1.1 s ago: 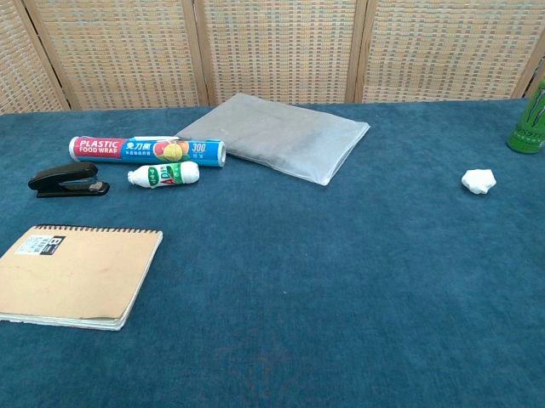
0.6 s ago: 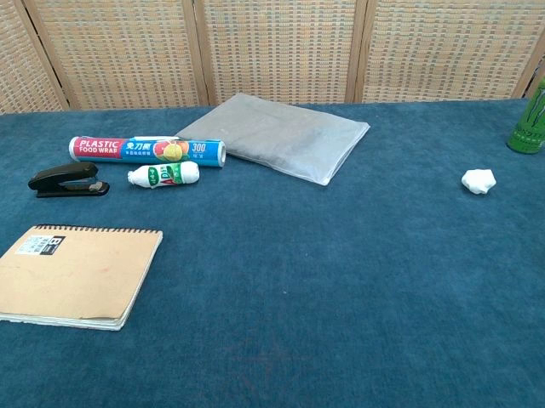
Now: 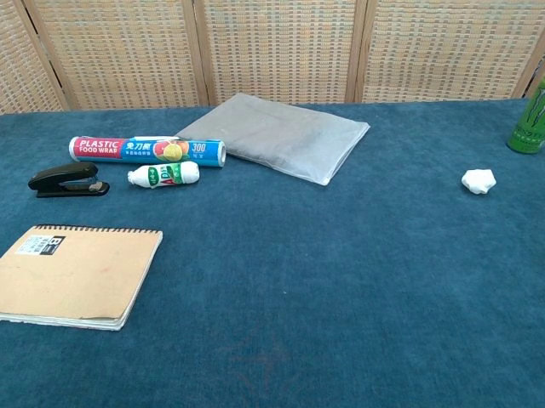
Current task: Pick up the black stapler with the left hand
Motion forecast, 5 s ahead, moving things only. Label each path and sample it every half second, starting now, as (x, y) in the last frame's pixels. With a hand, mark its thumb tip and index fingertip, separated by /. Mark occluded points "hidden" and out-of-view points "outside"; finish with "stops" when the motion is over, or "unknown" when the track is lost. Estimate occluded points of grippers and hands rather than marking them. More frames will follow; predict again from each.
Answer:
black stapler: (68, 180) (68, 180) (68, 180) (68, 180) (68, 180) (68, 180) (74, 184) (73, 177) (38, 209) (35, 249) (48, 259)
left robot hand: outside outside outside outside (41, 184)/(66, 149) (62, 193)/(83, 166) (83, 189)/(88, 173) (80, 182)/(90, 169) (43, 216)/(65, 201) (37, 256)/(60, 240) (49, 264)/(73, 248)

